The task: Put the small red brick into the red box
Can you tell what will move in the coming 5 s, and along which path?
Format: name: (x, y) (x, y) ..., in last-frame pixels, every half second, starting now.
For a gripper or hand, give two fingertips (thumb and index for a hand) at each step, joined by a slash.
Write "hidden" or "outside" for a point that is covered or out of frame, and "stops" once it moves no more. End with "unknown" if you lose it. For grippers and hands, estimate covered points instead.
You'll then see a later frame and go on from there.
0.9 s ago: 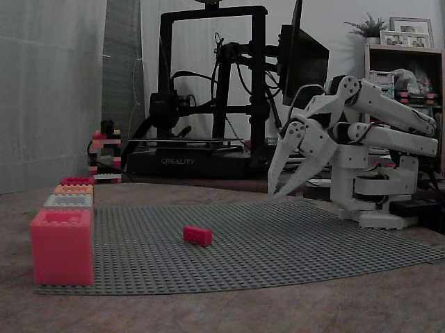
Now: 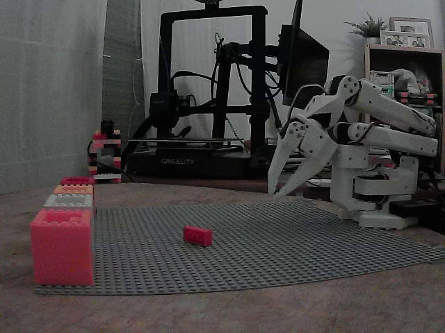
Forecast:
small red brick: (197, 236) (197, 236) (197, 236) (197, 236) (197, 236) (197, 236) (197, 236) (197, 236) (197, 236) (197, 236) (178, 225)
gripper: (273, 197)/(273, 197) (273, 197)/(273, 197) (273, 197)/(273, 197) (273, 197)/(273, 197) (273, 197)/(273, 197) (271, 196)/(271, 196) (238, 173)/(238, 173) (217, 197)/(208, 194) (208, 227)/(188, 228) (203, 236)/(184, 237) (183, 233)/(178, 233)

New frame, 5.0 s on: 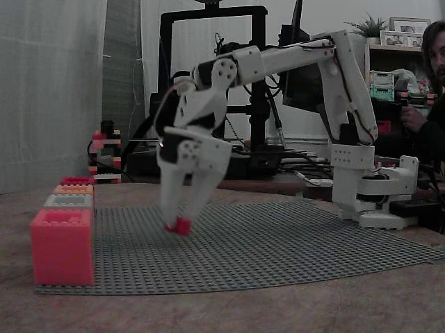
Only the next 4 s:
small red brick: (178, 225) (104, 126) hidden hidden hidden hidden hidden hidden hidden
human hand: (408, 108)/(402, 110) (402, 108)/(395, 111) (399, 109)/(392, 112) (396, 109)/(390, 114) (410, 104)/(403, 108) (429, 118)/(422, 122) outside outside outside
gripper: (183, 233)/(178, 233) (103, 131)/(100, 128) (85, 161)/(82, 158) (82, 170)/(76, 161) (93, 142)/(93, 142) (199, 165)/(199, 165) (261, 200)/(261, 200) (271, 198)/(271, 198) (274, 200)/(274, 200)

